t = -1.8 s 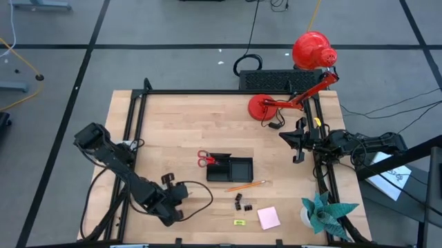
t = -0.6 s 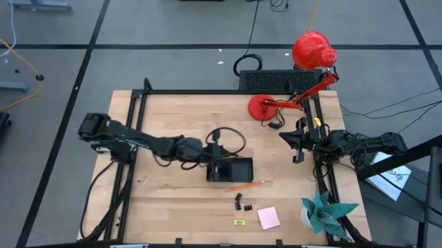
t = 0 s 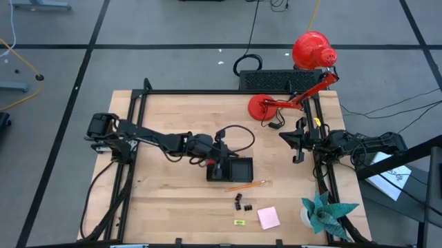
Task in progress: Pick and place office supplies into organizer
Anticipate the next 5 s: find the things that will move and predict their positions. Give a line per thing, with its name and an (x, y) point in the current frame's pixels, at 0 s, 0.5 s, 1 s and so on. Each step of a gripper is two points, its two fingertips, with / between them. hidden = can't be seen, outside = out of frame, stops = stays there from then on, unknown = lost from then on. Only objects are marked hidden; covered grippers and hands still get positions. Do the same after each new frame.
robot's left gripper: (238, 156)/(238, 157) (234, 159)/(234, 159) (233, 157)/(233, 159) (236, 162)/(235, 170) (239, 160)/(237, 171) (240, 160)/(240, 164) (244, 161)/(244, 163) (248, 161)/(248, 163) (251, 160)/(251, 162) (252, 159)/(252, 160) (253, 157)/(253, 158)

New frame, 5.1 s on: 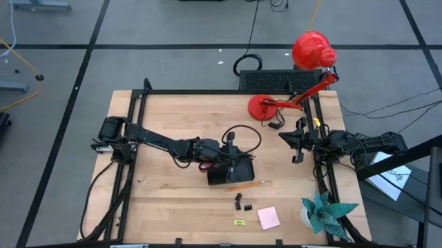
robot's left gripper: (252, 158)/(253, 158) (243, 154)/(243, 155) (234, 154)/(234, 154) (232, 154)/(232, 155) (227, 155)/(227, 156) (227, 153)/(227, 159) (218, 162)/(217, 170) (192, 176)/(192, 177) (185, 169)/(185, 169) (186, 151)/(186, 151) (184, 148)/(184, 148)

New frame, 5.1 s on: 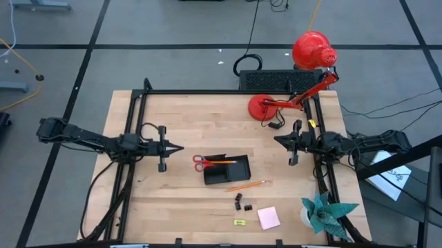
robot's left gripper: (184, 149)/(184, 149) (185, 147)/(185, 148) (184, 140)/(185, 141) stops
robot's right gripper: (274, 138)/(274, 138) (277, 133)/(277, 133) (277, 133)/(277, 133) (273, 139)/(274, 139) (270, 157)/(269, 147) (251, 185)/(248, 175) (245, 215)/(242, 204) (238, 223)/(236, 213) (238, 228)/(237, 218) stops

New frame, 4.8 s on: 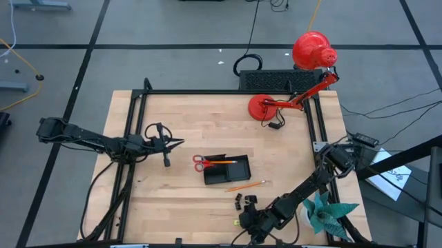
yellow-green eraser: (240, 223) (238, 221) (234, 222) (222, 199) (220, 189) (218, 179) (218, 176) stops
robot's right gripper: (241, 228)/(240, 218) (239, 223)/(239, 221) (235, 224)/(235, 222) (224, 201)/(224, 199) (219, 178)/(218, 177) (219, 177)/(219, 175) (219, 176)/(219, 174) (217, 178)/(217, 176) (217, 179)/(217, 174) (219, 182)/(218, 177) (236, 210)/(235, 203)

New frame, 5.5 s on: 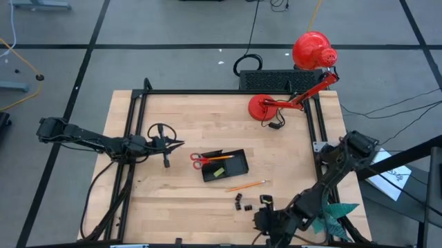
pink sticky note sheet: hidden (269, 218) (269, 218) (269, 218) (269, 218) (269, 218) (269, 219) (266, 221) (265, 221) (265, 221) (262, 224)
robot's right gripper: (255, 231)/(255, 224) (270, 219)/(271, 214) (273, 217)/(275, 212) (275, 214)/(278, 209) (274, 213)/(277, 209) (272, 217)/(275, 213) (274, 214)/(274, 213) (267, 213)/(267, 213) (267, 215)/(267, 213) (267, 218)/(271, 209) (264, 228)/(268, 219)

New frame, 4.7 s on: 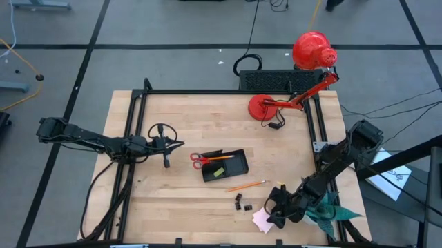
pink sticky note pad: (265, 220) (261, 224) (259, 226) (257, 227) (256, 226) (257, 219) stops
pink sticky note sheet: (264, 221) (261, 226) (259, 227) (257, 228) (257, 226) (254, 207) (250, 186) stops
robot's right gripper: (266, 224)/(271, 215) (264, 225)/(268, 216) (266, 221)/(270, 213) (268, 217)/(271, 212) (268, 212)/(268, 212) (260, 206)/(260, 206) (248, 178)/(248, 178) (243, 161)/(243, 161) (250, 180)/(250, 179) (263, 182)/(263, 179) (257, 182)/(257, 174)

